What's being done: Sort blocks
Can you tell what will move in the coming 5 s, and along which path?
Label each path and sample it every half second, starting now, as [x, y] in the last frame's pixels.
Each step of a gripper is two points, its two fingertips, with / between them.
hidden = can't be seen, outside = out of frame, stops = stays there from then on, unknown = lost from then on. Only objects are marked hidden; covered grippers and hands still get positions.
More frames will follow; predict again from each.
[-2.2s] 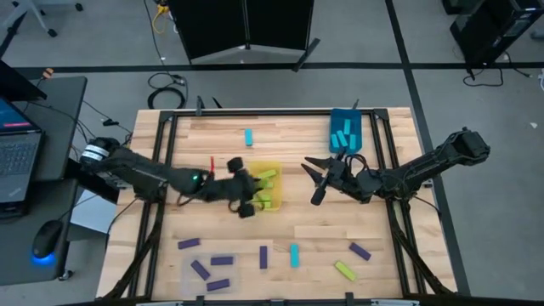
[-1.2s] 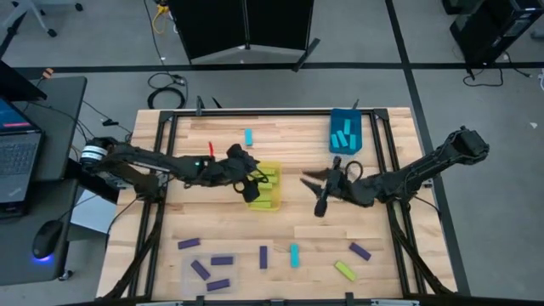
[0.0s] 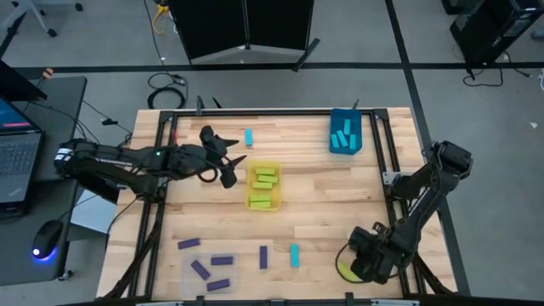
purple block: hidden hidden hidden hidden [312, 230] [250, 241] [222, 267] [218, 274] [220, 269] stops
robot's left gripper: [239, 141]/[246, 155] [239, 141]/[246, 155] [238, 143]/[245, 157] [236, 142]/[243, 156] [222, 136]/[228, 151] [204, 133]/[209, 148] [203, 134]/[208, 148] [204, 135]/[209, 149] [220, 141]/[228, 152] [232, 121]/[242, 127] [242, 121]/[256, 128]
robot's right gripper: [359, 257]/[362, 251] [357, 260]/[364, 247] [358, 256]/[362, 249] [356, 250]/[359, 244] [312, 234]/[314, 228] [245, 238]/[244, 231] [216, 284]/[212, 277] [220, 286]/[212, 267] [230, 230]/[228, 214] [278, 198]/[282, 185] [306, 192]/[312, 179]

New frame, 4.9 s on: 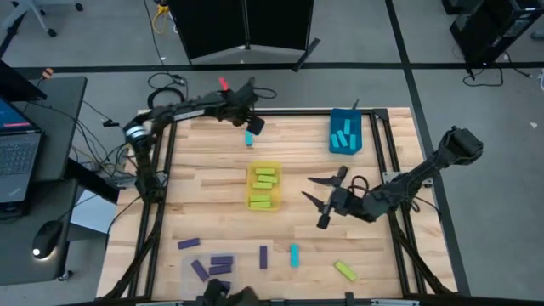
robot's left gripper: [241, 119]/[253, 125] [240, 127]/[257, 134] [240, 129]/[256, 136] [238, 133]/[255, 140] [244, 137]/[262, 140] [247, 133]/[267, 135] [248, 137]/[267, 136] [243, 141]/[262, 138] [242, 140]/[260, 137] [239, 144]/[258, 142] [242, 140]/[260, 138]
robot's right gripper: [302, 192]/[307, 178] [311, 196]/[316, 183] [311, 196]/[315, 183] [311, 196]/[315, 183] [310, 196]/[314, 183] [309, 199]/[312, 186] [313, 209]/[315, 197] [314, 212]/[316, 201] [315, 216]/[317, 205] [315, 215]/[316, 205] [313, 211]/[315, 201]

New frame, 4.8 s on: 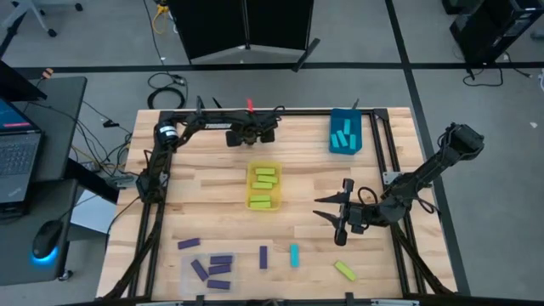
cyan block: hidden [248, 137] [248, 137] hidden hidden hidden [303, 125] [318, 124] [338, 134] [345, 139] [347, 140]
robot's left gripper: [242, 140]/[261, 139] [241, 140]/[259, 139] [244, 140]/[255, 139] [247, 139]/[253, 139] [248, 138]/[253, 138] [261, 134]/[266, 134] [296, 128]/[301, 128] [314, 126]/[318, 126] [337, 128]/[341, 129] [339, 131]/[345, 133] [328, 121]/[338, 126]
robot's right gripper: [313, 211]/[315, 201] [313, 211]/[315, 201] [313, 211]/[315, 201] [313, 211]/[315, 201] [313, 211]/[315, 201] [314, 210]/[316, 200] [324, 210]/[326, 199] [332, 214]/[334, 202] [334, 213]/[337, 201] stops

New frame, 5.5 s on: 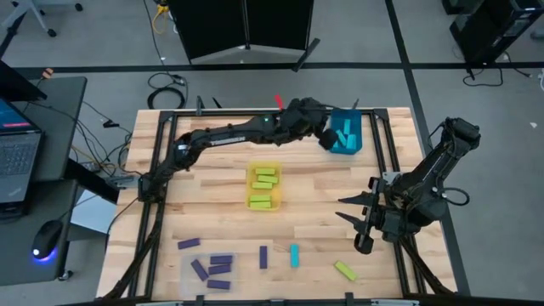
green block: [345, 270] [345, 270] [345, 270] [345, 270] hidden hidden hidden hidden [312, 246] [263, 189] [262, 191]
robot's left gripper: [326, 115]/[327, 116] [300, 130]/[300, 130] [247, 151]/[247, 152] [220, 156]/[220, 156] stops
robot's right gripper: [336, 213]/[339, 201] [325, 206]/[327, 195] [299, 208]/[301, 199] [298, 237]/[299, 228] [331, 265]/[337, 255] [340, 273]/[348, 263] [340, 275]/[346, 267] [337, 273]/[341, 268] [307, 248]/[311, 243] [258, 191]/[262, 186] [255, 186]/[263, 174]

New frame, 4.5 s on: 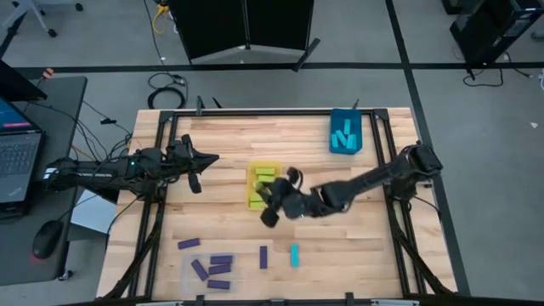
robot's left gripper: [219, 157]/[219, 157] [219, 158]/[219, 158] [220, 161]/[220, 162] [215, 181]/[217, 189] [185, 209]/[187, 221] [175, 231]/[176, 244] [178, 236]/[178, 250] [179, 239]/[180, 252] [181, 240]/[182, 253] [182, 241]/[183, 251] [183, 241]/[183, 247]
robot's right gripper: [258, 191]/[262, 186] [255, 186]/[263, 174] [262, 183]/[270, 168] [281, 184]/[290, 169] [282, 188]/[290, 174] stops

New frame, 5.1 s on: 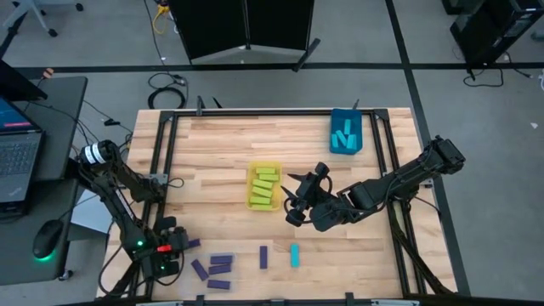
purple block: [190, 244] [187, 237] [184, 228] [186, 233] [190, 258] [194, 268] [199, 271] stops
robot's left gripper: [183, 241]/[183, 247] [181, 238]/[182, 244] [176, 229]/[176, 235] [179, 229]/[180, 235] [185, 256]/[182, 263] [191, 264]/[188, 277] [213, 241]/[213, 256] [227, 209]/[230, 225] stops
robot's right gripper: [282, 187]/[289, 176] [282, 187]/[288, 176] [282, 187]/[288, 176] [282, 187]/[288, 176] [281, 189]/[287, 178] [280, 198]/[285, 186] [284, 223]/[289, 209] [292, 245]/[303, 235] [287, 253]/[300, 245] [289, 257]/[303, 251] [293, 255]/[299, 252]

